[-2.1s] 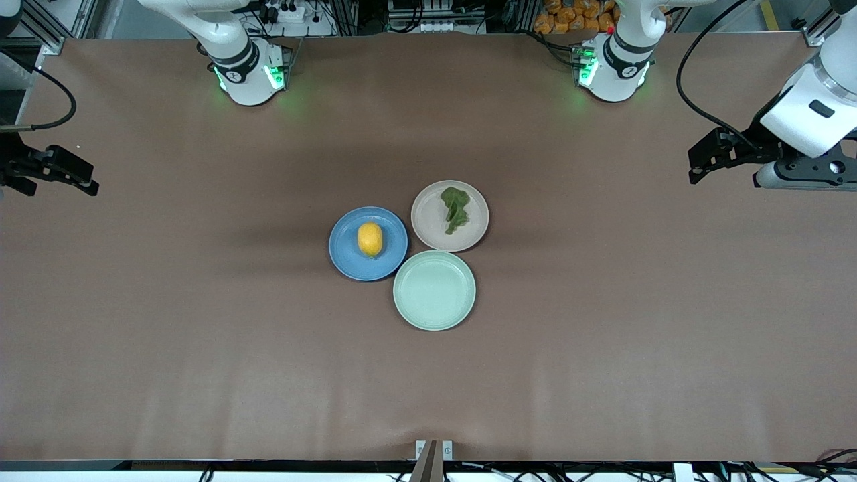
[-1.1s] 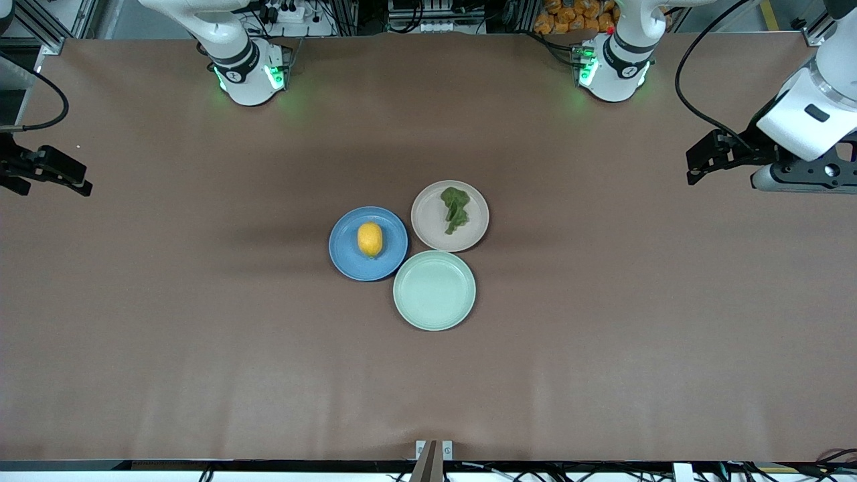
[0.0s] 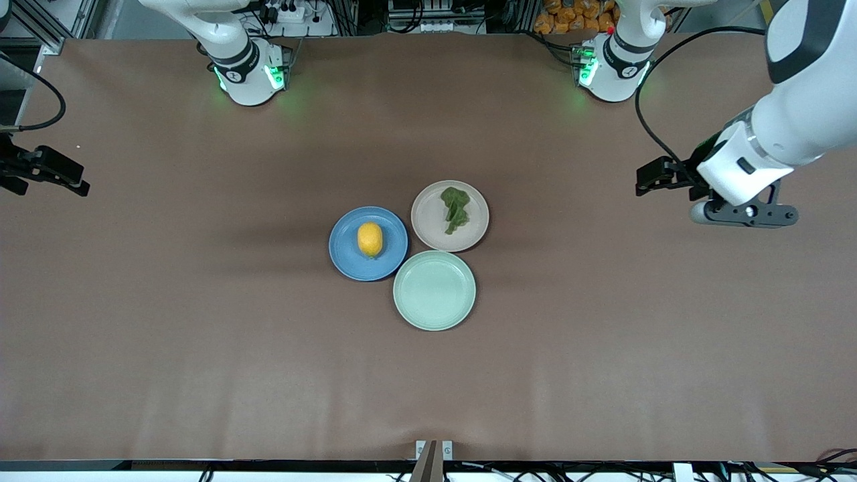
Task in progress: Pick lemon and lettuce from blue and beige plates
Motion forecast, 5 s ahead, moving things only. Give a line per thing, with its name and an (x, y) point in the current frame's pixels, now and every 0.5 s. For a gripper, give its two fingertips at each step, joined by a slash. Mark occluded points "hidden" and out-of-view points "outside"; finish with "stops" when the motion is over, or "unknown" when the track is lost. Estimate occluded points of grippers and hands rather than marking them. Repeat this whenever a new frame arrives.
robot's left gripper: (639, 192)/(689, 195) (600, 182)/(648, 190) (569, 183)/(615, 194) (536, 181)/(580, 192) (502, 181)/(546, 190) (468, 182)/(510, 188) (463, 185)/(503, 190) (458, 188)/(497, 192) (452, 192)/(489, 197) (444, 197)/(480, 200) (439, 204)/(473, 205)
robot's right gripper: (28, 190)/(85, 191) (28, 190)/(85, 191) (28, 190)/(85, 191) (28, 190)/(85, 191) (29, 189)/(86, 190) (56, 183)/(112, 182) (138, 194)/(190, 185) (205, 204)/(254, 194) (250, 221)/(296, 217) (283, 231)/(326, 232) (307, 238)/(347, 240)

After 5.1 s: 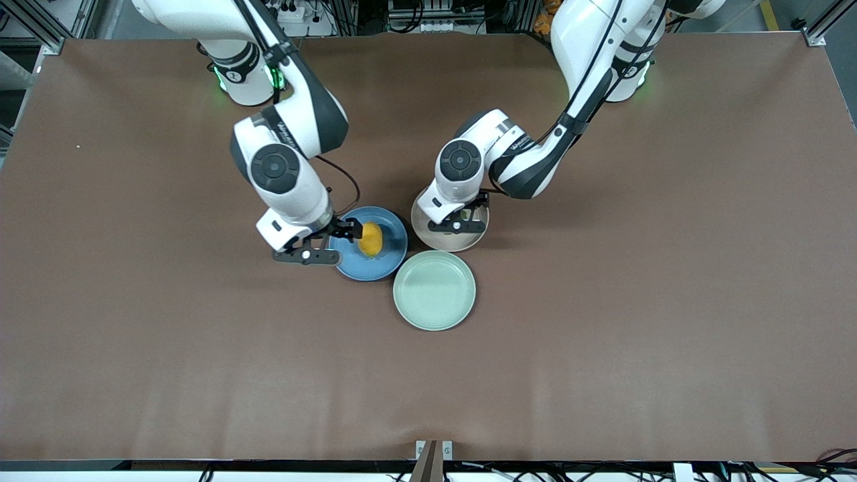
green lettuce leaf: (455, 209) (455, 209) (455, 209) (455, 209) (455, 209) (458, 211) (468, 220) (498, 239) (533, 259) (574, 280) (605, 293)
robot's left gripper: (438, 204)/(473, 205) (440, 204)/(473, 205) (439, 205)/(472, 205) (444, 205)/(462, 204) (450, 205)/(452, 204) (450, 208)/(451, 208) (468, 215)/(469, 215) (494, 232)/(496, 232) (526, 251)/(528, 250) (573, 271)/(575, 271) (604, 286)/(605, 286)
robot's right gripper: (310, 237)/(349, 239) (331, 235)/(369, 237) (346, 236)/(382, 239) (348, 236)/(383, 239) (355, 235)/(389, 238) (357, 236)/(390, 239) (359, 238)/(389, 241) (364, 239)/(385, 241) (364, 239)/(383, 241) (363, 238)/(383, 241) (355, 242)/(375, 246)

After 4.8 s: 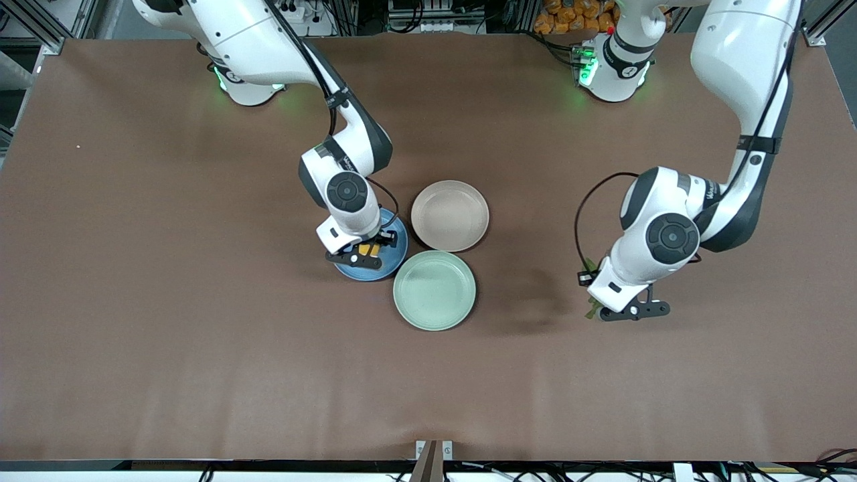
yellow lemon: (367, 244) (348, 256) (325, 265) (297, 272) (258, 273) (224, 275) (203, 274) (207, 268) (215, 263) stops
robot's left gripper: (597, 284)/(598, 284) (606, 288)/(607, 288) (610, 293)/(614, 293) (585, 294)/(615, 294) (587, 292)/(626, 291) (608, 280)/(648, 276) (609, 237)/(648, 229) (606, 189)/(648, 182) (626, 190)/(674, 183) (650, 190)/(702, 182) (672, 170)/(727, 161)
robot's right gripper: (359, 241)/(379, 244) (341, 246)/(363, 250) (319, 254)/(341, 257) (291, 260)/(315, 263) (250, 265)/(274, 265) (217, 271)/(241, 268) (197, 268)/(220, 263) (201, 261)/(223, 256) (211, 259)/(232, 254) stops

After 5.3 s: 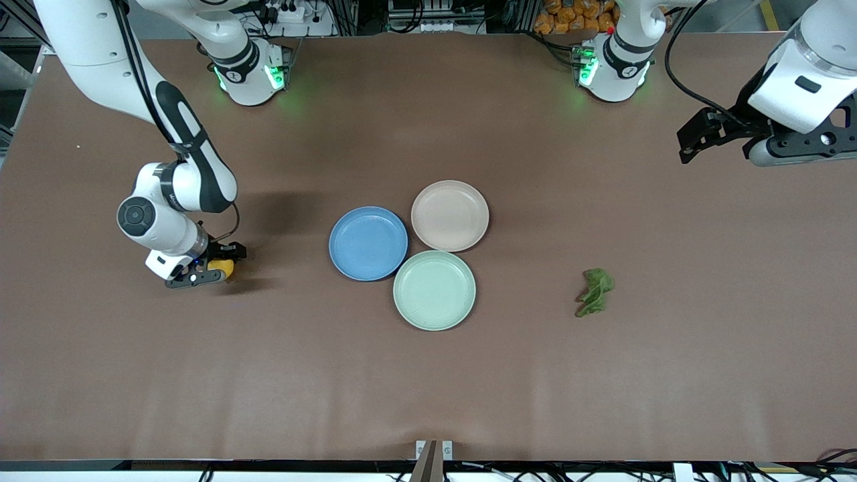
robot's left gripper: (684, 160)/(742, 154) (691, 161)/(748, 156) (704, 166)/(760, 159) (704, 172)/(758, 164) (702, 174)/(756, 166) (699, 179)/(752, 172) (701, 182)/(755, 175) (710, 185)/(768, 182) (715, 177)/(774, 175) (714, 173)/(773, 172) (709, 167)/(767, 166)
robot's right gripper: (214, 263)/(234, 260) (204, 265)/(237, 260) (204, 265)/(237, 260) (195, 271)/(229, 266) (174, 276)/(212, 270) (148, 266)/(189, 260) (113, 254)/(159, 248) (84, 234)/(134, 227) (57, 216)/(111, 210) (43, 194)/(99, 190) (40, 191)/(96, 187)

